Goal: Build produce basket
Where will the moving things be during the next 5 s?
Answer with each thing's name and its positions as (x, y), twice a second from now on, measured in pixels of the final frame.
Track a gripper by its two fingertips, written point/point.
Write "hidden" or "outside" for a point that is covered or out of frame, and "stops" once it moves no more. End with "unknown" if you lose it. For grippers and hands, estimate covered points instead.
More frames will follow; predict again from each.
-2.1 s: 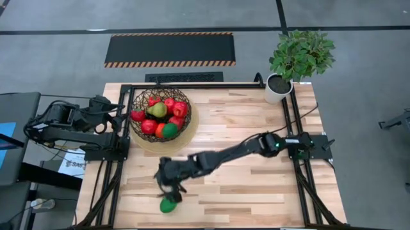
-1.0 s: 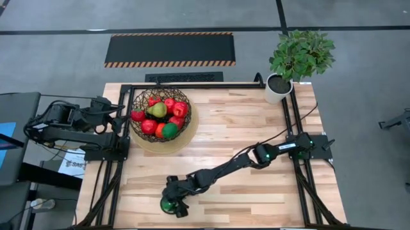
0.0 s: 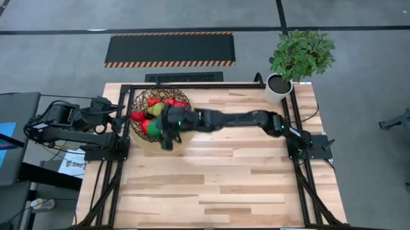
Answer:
green lime: (154, 128) (157, 117) (159, 119) stops
robot's left gripper: (120, 109)/(129, 117) (120, 108)/(129, 116) (120, 107)/(129, 115) (118, 104)/(128, 112) (116, 103)/(125, 111) (126, 114)/(132, 122) (132, 105)/(136, 114) (144, 110)/(147, 119) (146, 115)/(147, 126) (150, 115)/(153, 125) (158, 122)/(161, 133)
robot's right gripper: (150, 140)/(151, 123) (152, 124)/(156, 111) (153, 125)/(158, 110) (159, 110)/(164, 93) (190, 107)/(193, 88) (202, 116)/(205, 99) (232, 109)/(235, 93) (254, 108)/(258, 95) (268, 112)/(269, 100) (257, 117)/(262, 105) (252, 125)/(258, 113)

